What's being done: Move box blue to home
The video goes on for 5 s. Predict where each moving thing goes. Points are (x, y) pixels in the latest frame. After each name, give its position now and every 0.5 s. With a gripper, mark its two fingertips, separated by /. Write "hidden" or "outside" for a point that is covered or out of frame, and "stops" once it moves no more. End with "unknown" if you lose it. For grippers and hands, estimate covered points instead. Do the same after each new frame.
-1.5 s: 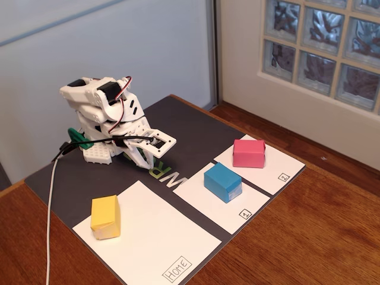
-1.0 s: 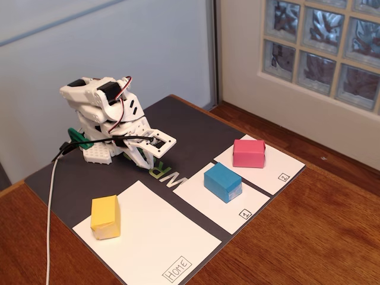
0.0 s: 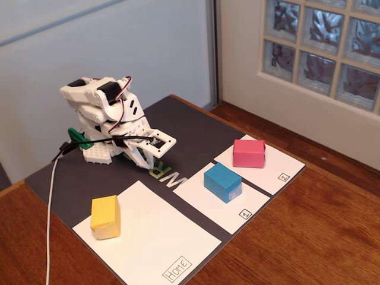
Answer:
blue box: (223, 182) (223, 182) (223, 182) (223, 182) (223, 182) (223, 182) (223, 182) (225, 182) (225, 180) (219, 168) (204, 174)
gripper: (145, 168)/(145, 168) (144, 168)/(144, 168) (159, 150)/(159, 150) (191, 137)/(191, 137) (215, 145)/(215, 145) (224, 159)/(211, 168) (231, 168)/(201, 190) (232, 177)/(207, 197) (230, 177)/(218, 187) (227, 167)/(216, 178) (206, 159)/(193, 171)

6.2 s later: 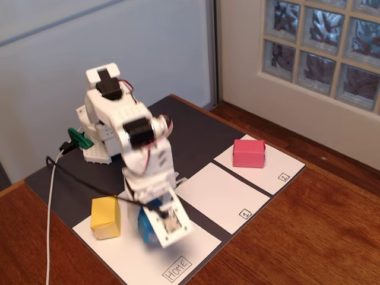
blue box: (154, 223) (164, 229) (161, 227) (155, 230) (149, 234) (146, 236) stops
gripper: (161, 214)/(141, 222) (170, 227)/(151, 236) (169, 223)/(151, 231) (159, 231)/(140, 239) (157, 235)/(136, 244) (158, 237)/(130, 249) (162, 233)/(134, 244) (161, 226)/(133, 237) (159, 210)/(147, 215) (171, 180)/(171, 180) (174, 158)/(174, 158)

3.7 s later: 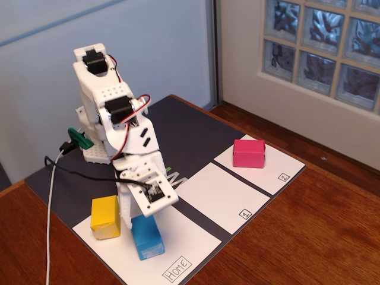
gripper: (159, 220)/(134, 229) (163, 198)/(161, 198) (174, 171)/(173, 171) (170, 161)/(170, 161) (163, 171)/(163, 171) (159, 172)/(159, 172) (150, 170)/(150, 170) (144, 169)/(144, 169) stops

